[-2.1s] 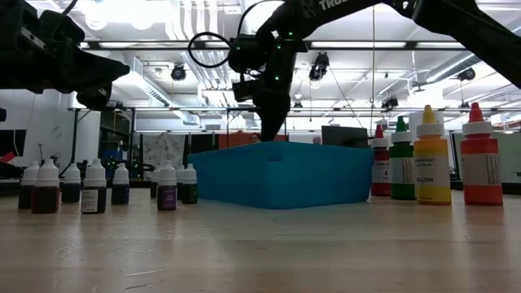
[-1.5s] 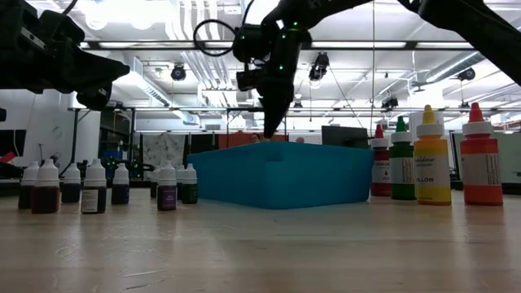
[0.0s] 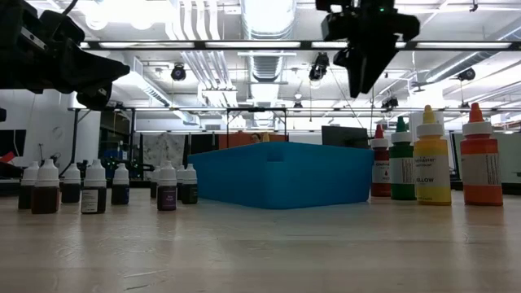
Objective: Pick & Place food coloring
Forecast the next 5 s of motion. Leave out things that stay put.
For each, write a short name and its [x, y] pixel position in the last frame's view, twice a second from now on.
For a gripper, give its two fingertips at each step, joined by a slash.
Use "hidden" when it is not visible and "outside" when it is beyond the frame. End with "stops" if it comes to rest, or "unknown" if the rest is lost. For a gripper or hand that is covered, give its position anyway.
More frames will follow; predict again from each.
red food coloring bottle: [380, 164] [380, 164] [380, 164] [380, 164] [380, 164] [380, 164] [380, 163] [368, 155] [339, 135] [314, 119] [300, 123]
robot's right gripper: [364, 92]/[354, 96] [382, 104]/[370, 107] [378, 116]/[365, 117] [384, 132]/[371, 133] [383, 137]/[370, 137] [387, 144]/[373, 144] [383, 144]/[376, 144] [373, 131]/[367, 131] [344, 98]/[339, 99] [317, 96]/[313, 97] [303, 100]/[301, 102]

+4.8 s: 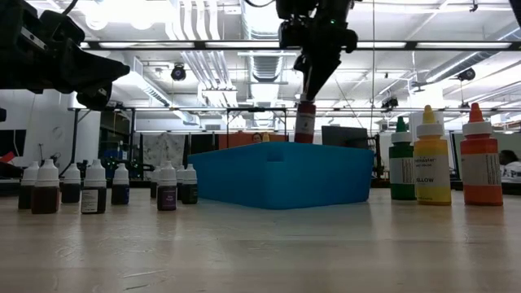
red food coloring bottle: [305, 121] [292, 125] [286, 138] [282, 152] hidden hidden hidden hidden hidden [282, 163] [282, 163]
robot's right gripper: [310, 98]/[307, 99] [296, 102]/[294, 104] [283, 115]/[282, 116] [283, 127]/[283, 128] [286, 135]/[286, 136] [283, 136]/[283, 137] [287, 143]/[287, 143] [286, 143]/[286, 143] [285, 125]/[285, 127] [292, 97]/[290, 101] [299, 95]/[296, 99]

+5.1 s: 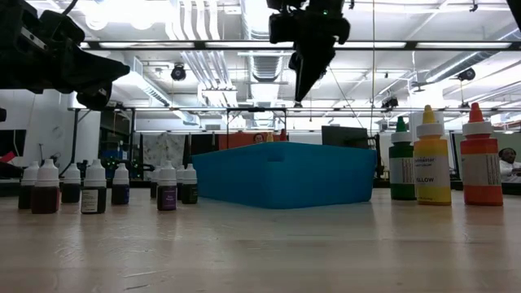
green food coloring bottle: [402, 163] [402, 163] [402, 163] [402, 163] [402, 163] [402, 163] [402, 163] [402, 163] [402, 163] [404, 162] [394, 150]
robot's right gripper: [303, 95]/[299, 98] [342, 94]/[335, 99] [385, 89]/[374, 94] [393, 89]/[378, 95] [411, 108]/[390, 114] [415, 119]/[394, 124] [413, 127]/[391, 132] [409, 130]/[390, 134] [410, 136]/[394, 138] [410, 141]/[399, 143] [398, 129]/[390, 131]

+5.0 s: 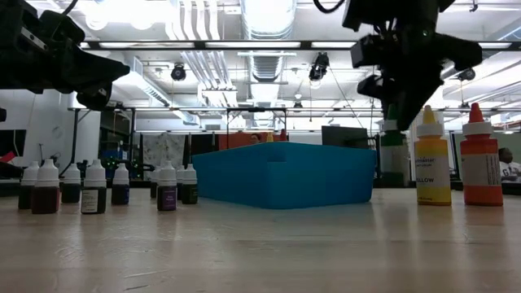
green food coloring bottle: [394, 150] [363, 123] [331, 97] [318, 114] [304, 132] [296, 145] [296, 152] [296, 158] stops
robot's right gripper: [398, 129]/[390, 131] [363, 87]/[357, 90] [338, 75]/[335, 79] [310, 88]/[309, 92] [300, 111]/[301, 114] [300, 123]/[301, 125] [298, 129]/[300, 131] [297, 142]/[299, 144] [297, 143]/[300, 145] [309, 125]/[312, 129] [327, 93]/[325, 100]

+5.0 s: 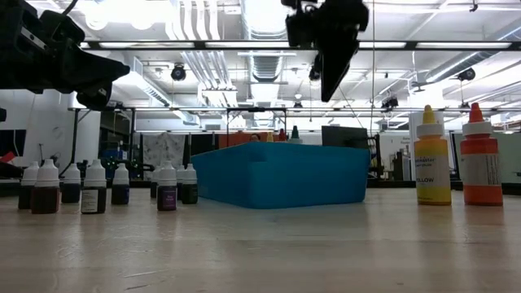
robot's right gripper: [327, 93]/[325, 100] [356, 90]/[350, 97] [419, 80]/[405, 88] [443, 64]/[421, 75] [443, 69]/[421, 79] [443, 86]/[422, 94] [423, 88]/[405, 95] [430, 101]/[406, 109] [438, 119]/[412, 125] [437, 125]/[411, 130] [438, 130]/[412, 134]

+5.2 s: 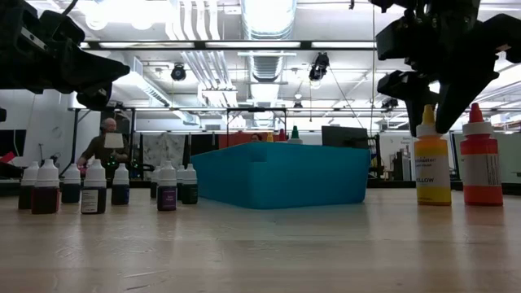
yellow food coloring bottle: [431, 161] [405, 139] [379, 116] [353, 94] [319, 103] [312, 115] [313, 126] [314, 138] [317, 141] [319, 144] [322, 147]
robot's right gripper: [437, 132]/[416, 136] [428, 128]/[417, 131] [397, 86]/[388, 91] [359, 68]/[353, 74] [319, 81]/[319, 87] [314, 92]/[315, 97] [314, 103]/[315, 107] [314, 114]/[314, 118] [315, 118]/[316, 121] [321, 125]/[322, 127] [320, 125]/[321, 127]

